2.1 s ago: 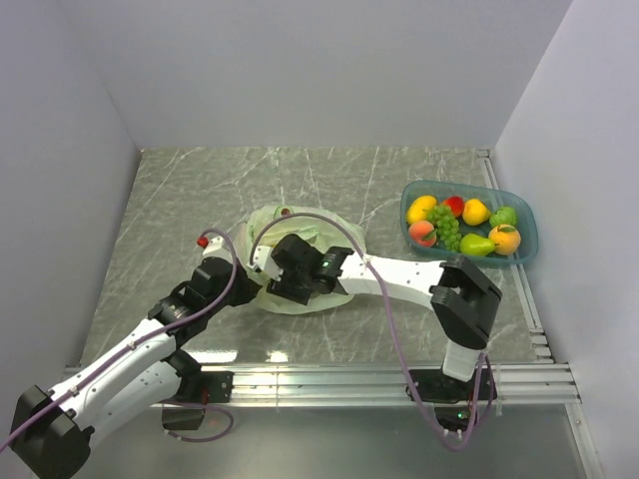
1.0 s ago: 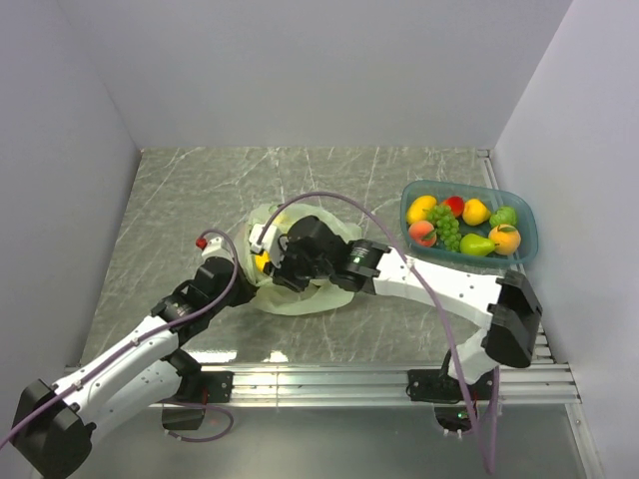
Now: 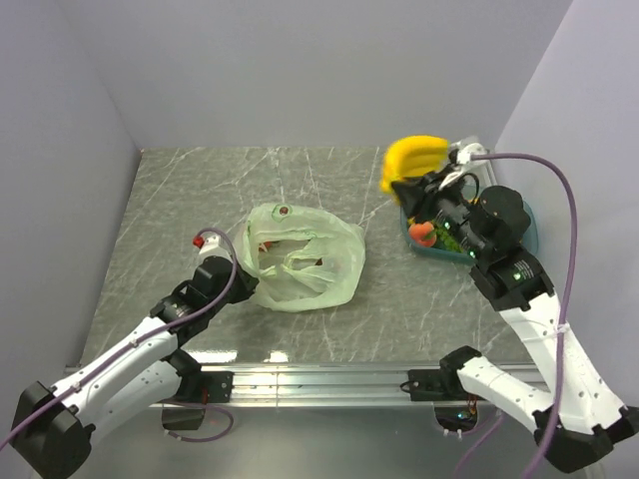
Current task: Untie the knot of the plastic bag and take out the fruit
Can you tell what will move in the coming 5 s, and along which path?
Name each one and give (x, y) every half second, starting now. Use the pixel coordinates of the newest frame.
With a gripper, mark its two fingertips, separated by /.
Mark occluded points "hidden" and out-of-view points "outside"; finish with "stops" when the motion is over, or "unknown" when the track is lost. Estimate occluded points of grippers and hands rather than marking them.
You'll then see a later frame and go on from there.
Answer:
bunch of yellow bananas: (413, 164) (495, 218) (484, 214) stops
bright red apple: (264, 242) (264, 242) (264, 242) (263, 242) (262, 242) (259, 242) (258, 236) hidden (304, 246) stops
robot's left gripper: (256, 279)/(256, 279) (258, 279)/(258, 279) (259, 280)/(259, 280) (258, 281)/(258, 281) (255, 278)/(255, 278) (254, 280)/(254, 280) (263, 279)/(263, 279) (267, 281)/(267, 281) (267, 281)/(267, 281) (269, 281)/(269, 281) (269, 292)/(269, 292)
robot's right gripper: (391, 182)/(400, 178) (471, 204)/(479, 208) (445, 195)/(468, 205) (326, 221)/(348, 211) (288, 280)/(303, 262) (308, 263)/(308, 263) (364, 235)/(364, 235) (358, 273)/(358, 273) (348, 266)/(372, 262) (325, 259)/(348, 247) (310, 277)/(334, 266)

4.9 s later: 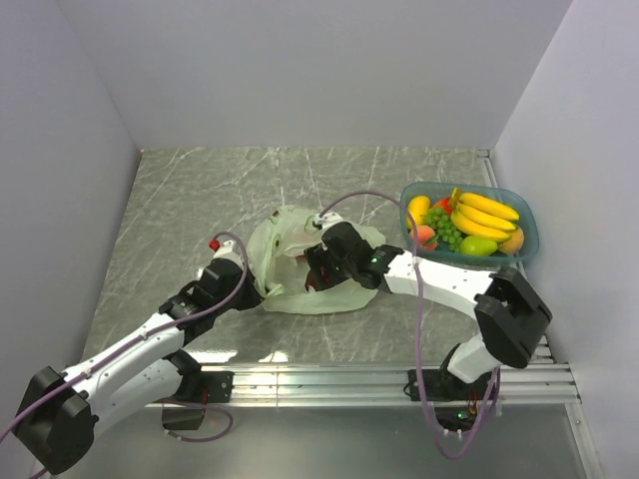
light green plastic bag: (315, 260) (315, 261) (315, 263) (315, 263) (316, 263) (316, 263) (316, 262) (317, 257) (320, 249) (323, 239) (320, 243)
dark maroon apple: (319, 278) (318, 278) (316, 277) (322, 268) (362, 223) (435, 230) (450, 236) stops
robot's left gripper: (268, 291)/(268, 291) (269, 294)/(269, 294) (269, 294)/(269, 294) (268, 295)/(268, 295) (267, 294)/(267, 294) (267, 294)/(267, 294) (266, 296)/(266, 296) (273, 273)/(273, 273) (279, 259)/(279, 259) (283, 254)/(283, 254) (280, 262)/(280, 262)
robot's right gripper: (314, 278)/(337, 266) (302, 278)/(326, 268) (297, 294)/(323, 281) (297, 280)/(323, 266) (341, 217)/(372, 213) (444, 212)/(474, 227) (435, 212)/(467, 224) (315, 249)/(337, 237) (292, 256)/(318, 244) (283, 238)/(311, 230) (286, 241)/(310, 234)

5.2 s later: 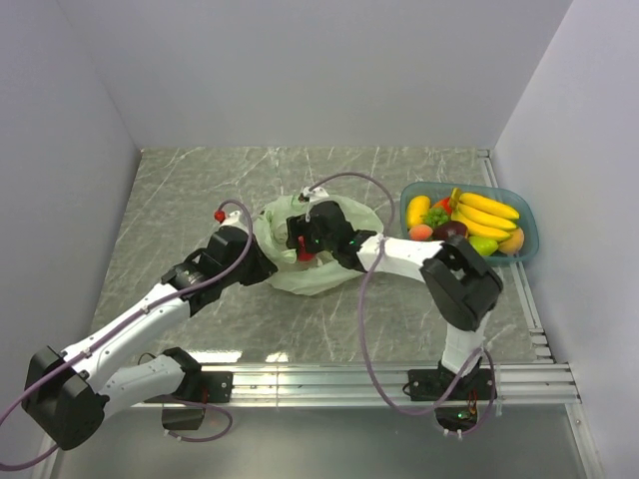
light green plastic bag: (318, 244) (312, 248) (303, 254) (301, 255) (298, 255) (292, 253) (266, 241) (233, 220) (225, 212) stops
bright red apple: (307, 247) (318, 236) (442, 218) (435, 215) hidden hidden hidden (433, 212) stops
robot's left gripper: (276, 267)/(276, 267) (267, 274)/(267, 274) (257, 284)/(257, 284) (256, 282)/(256, 282) (254, 281)/(254, 281) (251, 278)/(251, 278) (205, 254)/(205, 254) (165, 237)/(191, 211) (116, 245)/(147, 223) (86, 276)/(121, 253) (86, 280)/(120, 255)
robot's right gripper: (289, 243)/(312, 235) (306, 232)/(330, 219) (441, 202)/(470, 212) (425, 198)/(453, 205) (422, 205)/(450, 207) (415, 203)/(446, 204) (424, 169)/(462, 175) (471, 189)/(514, 198) (496, 235)/(540, 241) (488, 252)/(530, 255) (480, 251)/(522, 252)

